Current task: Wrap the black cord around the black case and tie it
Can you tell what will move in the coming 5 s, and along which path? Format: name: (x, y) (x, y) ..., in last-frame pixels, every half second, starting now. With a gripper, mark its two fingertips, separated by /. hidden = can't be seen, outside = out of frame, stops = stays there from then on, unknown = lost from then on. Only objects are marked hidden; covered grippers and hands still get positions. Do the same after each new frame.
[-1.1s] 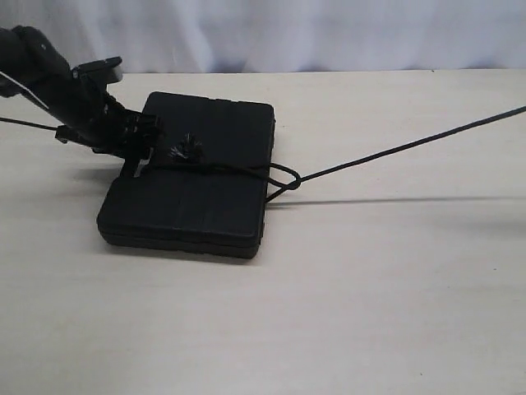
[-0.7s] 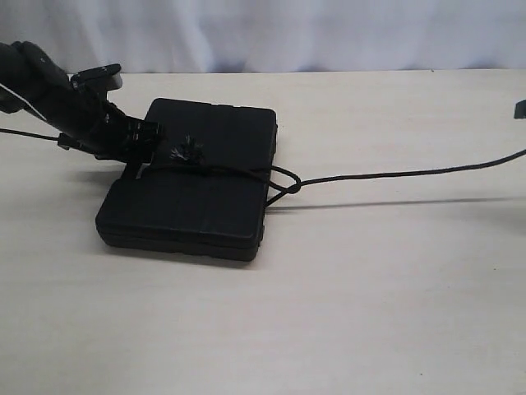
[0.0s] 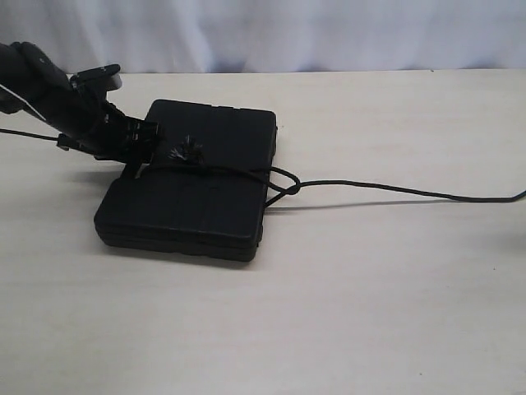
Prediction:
black plastic case: (192, 181) (192, 181) (192, 182) (196, 178) (207, 169) (214, 167) (214, 174) (214, 182) (220, 186) (225, 188) (225, 188)
black cord: (309, 184) (309, 184) (309, 185) (310, 180) (314, 164) (316, 161) (317, 180) (318, 199) (320, 209) stops
robot's left gripper: (141, 160)/(151, 159) (141, 161)/(151, 160) (141, 161)/(151, 160) (141, 160)/(151, 160) (142, 161)/(152, 160) (153, 164)/(163, 163) (144, 160)/(154, 159) (152, 154)/(161, 154) (189, 127)/(208, 123) (121, 97)/(121, 97) (50, 39)/(50, 39)
robot's right gripper: outside (397, 157)/(417, 126) (333, 194)/(337, 159) (322, 192)/(324, 181) (330, 171)/(331, 167) (386, 159)/(389, 157) (413, 167)/(426, 162) (412, 135)/(453, 118) (431, 123)/(477, 106) (476, 136)/(479, 135) outside

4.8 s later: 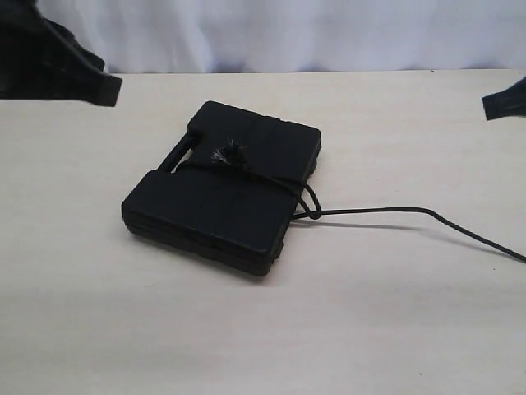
robot's left gripper: (96, 69)/(97, 69) outside outside outside outside outside outside outside outside stops
robot's right gripper: (510, 101)/(514, 100) outside outside outside outside outside stops

